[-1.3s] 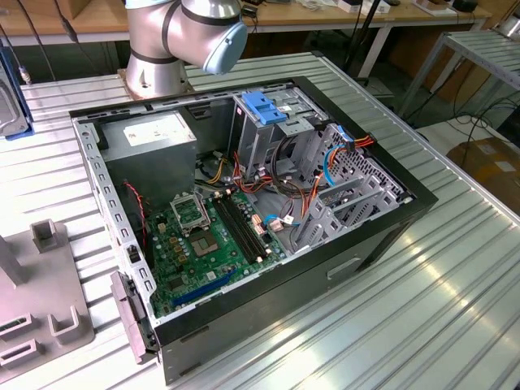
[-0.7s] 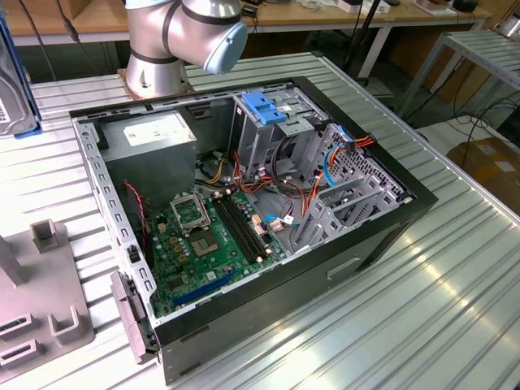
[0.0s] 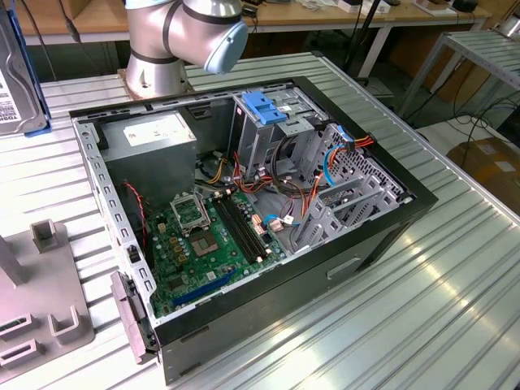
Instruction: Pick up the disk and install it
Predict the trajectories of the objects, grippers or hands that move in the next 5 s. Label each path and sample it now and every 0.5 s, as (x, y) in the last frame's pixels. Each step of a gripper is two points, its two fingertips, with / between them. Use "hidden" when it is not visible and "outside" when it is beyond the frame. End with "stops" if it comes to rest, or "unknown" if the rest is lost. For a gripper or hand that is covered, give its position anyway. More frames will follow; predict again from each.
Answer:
hard drive in blue caddy: (17, 75) (20, 74) (23, 74) (27, 75) (34, 76) (42, 78) (52, 80) (68, 83) (88, 85) (109, 86) (127, 85)
gripper: outside outside outside outside outside outside (2, 53)/(6, 70) (26, 58)/(31, 75) (52, 61)/(58, 77) (76, 61)/(83, 77) (97, 61)/(104, 77)

